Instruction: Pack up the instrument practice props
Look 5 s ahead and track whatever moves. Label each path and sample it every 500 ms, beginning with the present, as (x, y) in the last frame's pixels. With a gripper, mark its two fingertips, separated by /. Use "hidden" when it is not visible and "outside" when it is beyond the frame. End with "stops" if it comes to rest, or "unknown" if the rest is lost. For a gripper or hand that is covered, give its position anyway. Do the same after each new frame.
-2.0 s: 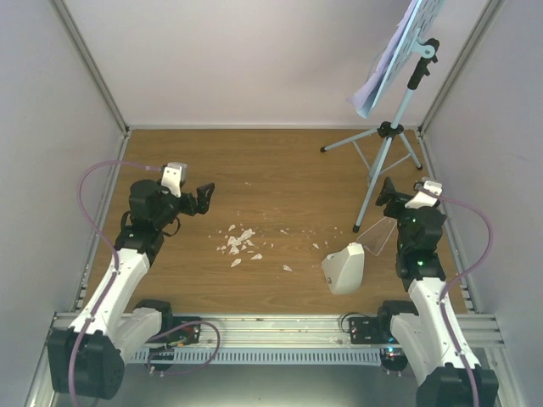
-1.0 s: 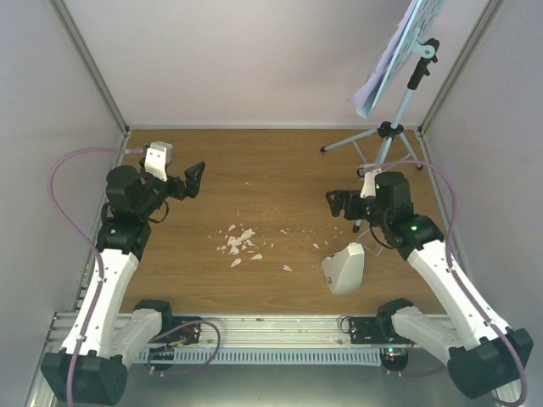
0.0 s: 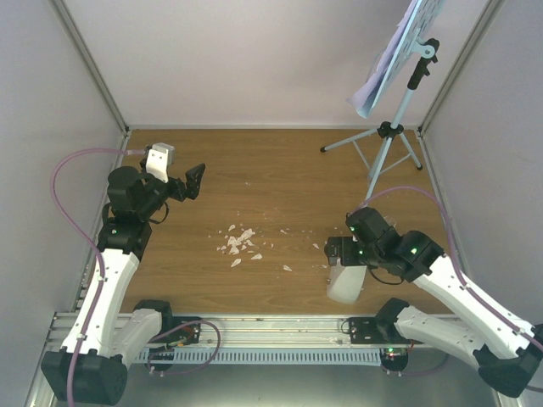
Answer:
white metronome: (346, 278) (346, 278) (346, 278) (344, 277) (331, 267) (296, 251) (271, 253) stops
robot's left gripper: (171, 155)/(203, 165) (172, 157)/(203, 166) (173, 157)/(204, 166) (174, 157)/(205, 167) (174, 158)/(205, 167) (175, 159)/(205, 168) (174, 159)/(205, 169) (173, 164)/(205, 173) (167, 163)/(201, 170) (160, 162)/(195, 167) (158, 162)/(193, 166)
robot's right gripper: (326, 250)/(359, 249) (337, 245)/(373, 247) (339, 253)/(371, 255) (345, 259)/(366, 261) (324, 241)/(343, 237) (283, 229)/(295, 216) (266, 240)/(273, 225) (254, 223)/(272, 197) (305, 206)/(332, 204) (301, 233)/(315, 234) (294, 253)/(303, 254)

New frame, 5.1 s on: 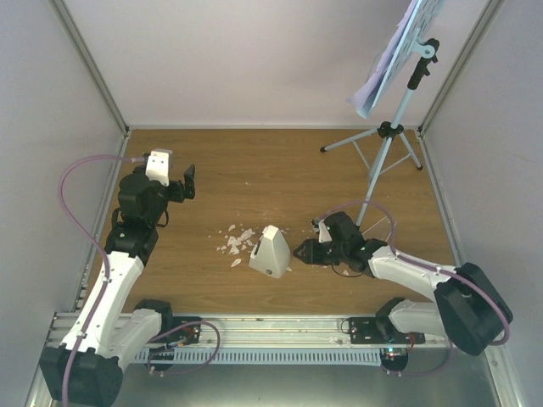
white metronome: (271, 253) (265, 252) (257, 249) (257, 249) (256, 250) (255, 250) (255, 251) (252, 252) (247, 256) stops
robot's left gripper: (158, 162)/(193, 167) (159, 163)/(194, 168) (159, 163)/(195, 169) (160, 163)/(196, 169) (161, 163)/(196, 169) (162, 163)/(197, 170) (162, 163)/(197, 170) (164, 163)/(199, 171) (167, 163)/(201, 172) (171, 163)/(204, 170) (178, 144)/(209, 150)
robot's right gripper: (294, 253)/(301, 254) (281, 247)/(287, 247) (277, 226)/(288, 225) (272, 216)/(293, 217) (257, 222)/(273, 222) (242, 230)/(260, 227) (244, 231)/(261, 228) (247, 240)/(259, 229) (248, 253)/(259, 234) (264, 250)/(285, 223) (262, 255)/(281, 227)

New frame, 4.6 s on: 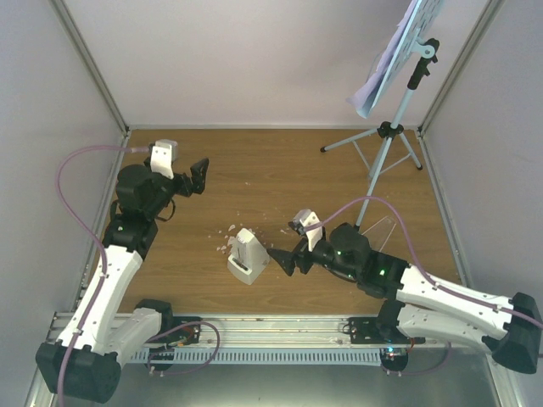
robot's right gripper: (268, 250)/(289, 224) (256, 255)/(273, 226) (239, 259)/(255, 229) (237, 255)/(255, 227) (239, 249)/(254, 229) (242, 250)/(255, 231) stops

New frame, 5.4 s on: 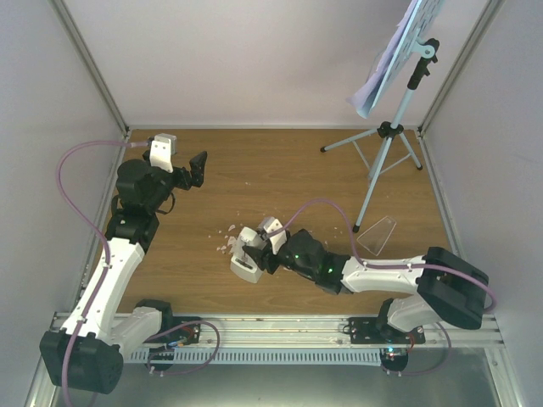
clear plastic metronome cover: (377, 236) (377, 236) (377, 236) (377, 236) (377, 236) (377, 236) (377, 236) (376, 236) (374, 234) (379, 226) (358, 220)
robot's left gripper: (172, 146)/(205, 153) (172, 146)/(205, 153) (173, 146)/(205, 153) (172, 146)/(205, 153) (171, 146)/(204, 153) (169, 145)/(202, 152) (167, 145)/(201, 151) (166, 145)/(200, 151) (165, 145)/(198, 151) (170, 146)/(202, 152) (261, 169)/(282, 190)
robot's right gripper: (244, 247)/(256, 232) (243, 247)/(257, 230) (242, 249)/(262, 227) (278, 209)/(308, 191) (369, 206)/(396, 220) (375, 225)/(393, 240) (378, 229)/(389, 239) (379, 234)/(387, 240) (381, 239)/(383, 241) (388, 232)/(389, 233) (356, 229)/(357, 229)

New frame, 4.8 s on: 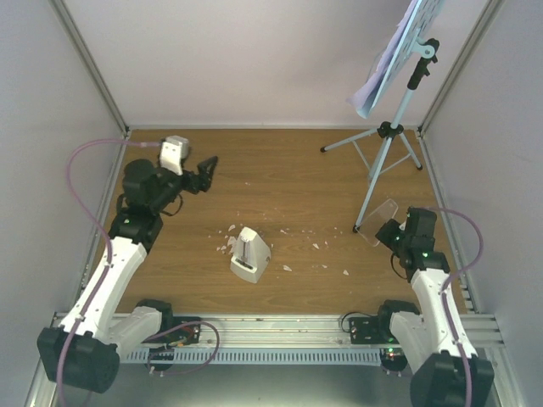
clear plastic metronome cover: (377, 222) (338, 218) (318, 215) (317, 214) (316, 212) (316, 213) (319, 215) (313, 203) (303, 186) stops
robot's left gripper: (191, 149)/(217, 158) (284, 188)/(306, 211) (292, 213)/(312, 230) (294, 219)/(307, 231) (297, 215)/(305, 223) (300, 217)/(304, 221) (301, 218)/(301, 219) (303, 215)/(303, 216) (279, 190)/(279, 190) (275, 199)/(275, 199) (272, 196)/(272, 196)
robot's right gripper: (384, 228)/(385, 229) (344, 227)/(345, 228) (326, 219)/(327, 220) (324, 218)/(325, 219) (323, 217)/(324, 217) (323, 217)/(323, 218) (322, 218)/(323, 218) (322, 210)/(338, 219) (332, 186)/(350, 189) (333, 189)/(339, 173) (317, 190)/(316, 174)

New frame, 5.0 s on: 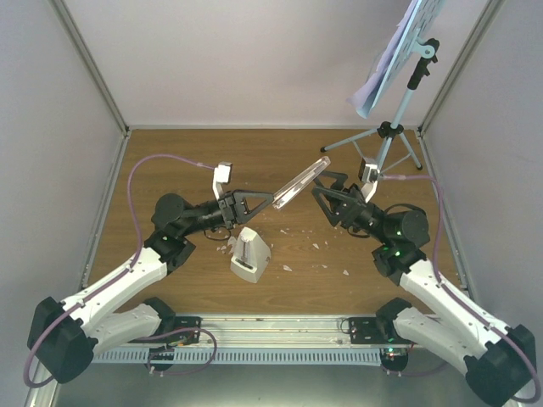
white metronome: (249, 255) (249, 255) (249, 255) (249, 255) (249, 255) (249, 255) (249, 255) (249, 255) (252, 256) (255, 257) (265, 255)
clear plastic metronome cover: (301, 183) (299, 182) (299, 182) (298, 183) (309, 186) (324, 191) (326, 195) (324, 197) (321, 198) (317, 198) (316, 198)
robot's left gripper: (272, 196)/(272, 196) (270, 195)/(270, 195) (270, 195)/(270, 195) (270, 195)/(269, 196) (259, 197)/(261, 208) (233, 233)/(248, 239) (224, 250)/(240, 251) (225, 258)/(243, 258) (231, 258)/(246, 262) (237, 262)/(251, 269) (253, 271)/(266, 282)
robot's right gripper: (314, 189)/(312, 172) (307, 180)/(301, 161) (302, 176)/(298, 163) (301, 175)/(298, 164) (308, 175)/(310, 165) (326, 185)/(335, 176) (327, 188)/(336, 180) (325, 190)/(334, 183) (320, 188)/(329, 182) stops

